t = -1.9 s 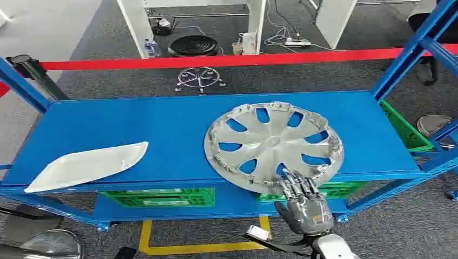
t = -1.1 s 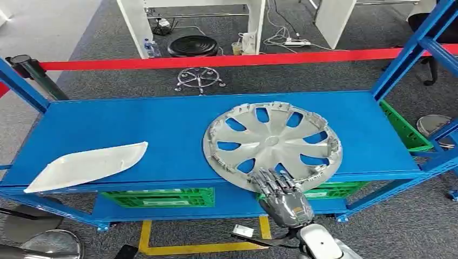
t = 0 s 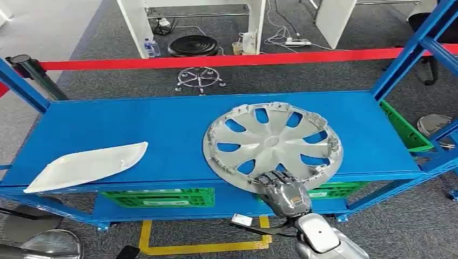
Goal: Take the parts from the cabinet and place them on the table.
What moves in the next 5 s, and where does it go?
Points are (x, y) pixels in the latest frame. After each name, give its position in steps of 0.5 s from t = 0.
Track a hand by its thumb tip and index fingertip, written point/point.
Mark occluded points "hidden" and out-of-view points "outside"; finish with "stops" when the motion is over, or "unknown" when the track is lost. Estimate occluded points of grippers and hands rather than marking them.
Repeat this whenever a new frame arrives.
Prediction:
gray plastic hubcap: (273, 148) (268, 155) (243, 146) (265, 137) (278, 133) (273, 141) (270, 146) (278, 144) (285, 143) (294, 140) (304, 135)
right robot hand: (260, 190)/(253, 180) (262, 196)/(255, 187) (270, 200)/(265, 184) (284, 198)/(286, 179) (291, 196)/(304, 177) (284, 196)/(301, 180) (280, 197)/(298, 183) (286, 201)/(306, 185) (293, 204)/(313, 186) (299, 206)/(322, 187) (307, 206)/(331, 187)

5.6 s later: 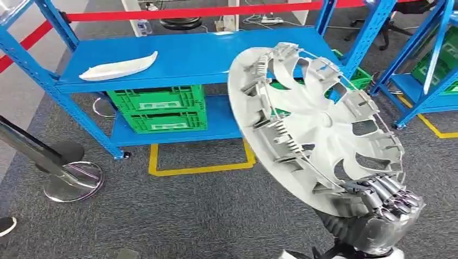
gray plastic hubcap: (316, 129) (324, 132) (351, 136) (383, 144) (404, 148) (411, 147) (430, 145) (437, 146) (454, 146) (457, 145) (457, 145)
right robot hand: (316, 206)/(343, 187) (321, 208)/(348, 188) (338, 212)/(370, 195) (362, 218)/(395, 202) (377, 219)/(415, 208) (382, 210)/(424, 204) (398, 202)/(440, 199) (405, 201)/(448, 201) (425, 203)/(456, 202) (432, 203)/(457, 202) (436, 202)/(457, 202)

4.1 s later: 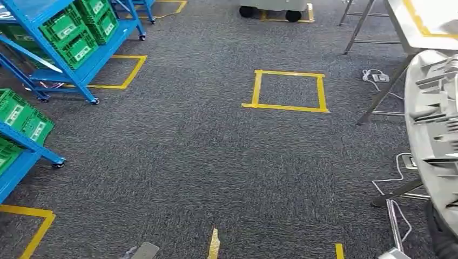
gray plastic hubcap: (457, 146) (457, 145) (457, 145) (457, 146) (457, 149) (453, 155) (442, 162) (435, 164) (431, 167) (433, 168) (425, 171)
right robot hand: (429, 203)/(457, 202) (433, 203)/(457, 202) (437, 202)/(457, 202) (438, 204)/(457, 203) (435, 205)/(457, 204) (427, 210)/(457, 209) (416, 216)/(454, 216) (409, 216)/(448, 216) (404, 214)/(444, 216) (404, 210)/(444, 216) (399, 210)/(436, 216)

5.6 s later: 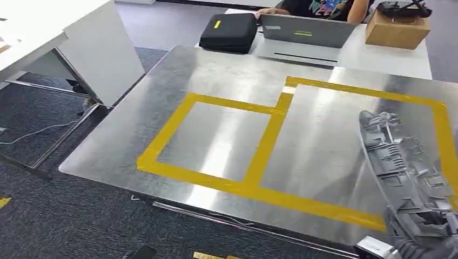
gray plastic hubcap: (409, 179) (414, 177) (425, 163) (386, 152) (364, 152) (367, 154) (366, 154) (364, 153) (360, 150) (344, 134) (329, 118)
right robot hand: (389, 212)/(419, 216) (408, 211)/(425, 205) (422, 198)/(434, 180) (358, 182)/(360, 164) (345, 185)/(340, 167) (348, 192)/(354, 165) (357, 200)/(384, 171) (371, 205)/(424, 184) (383, 209)/(456, 194) outside outside

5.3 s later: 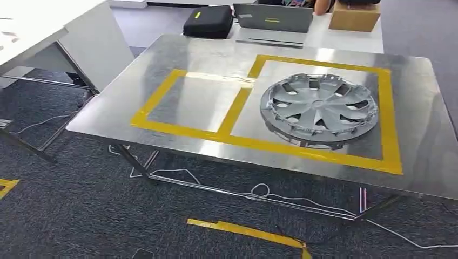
gray plastic hubcap: (319, 108) (321, 94) (301, 79) (308, 67) (302, 52) (330, 53) (381, 64) (432, 75) hidden hidden hidden

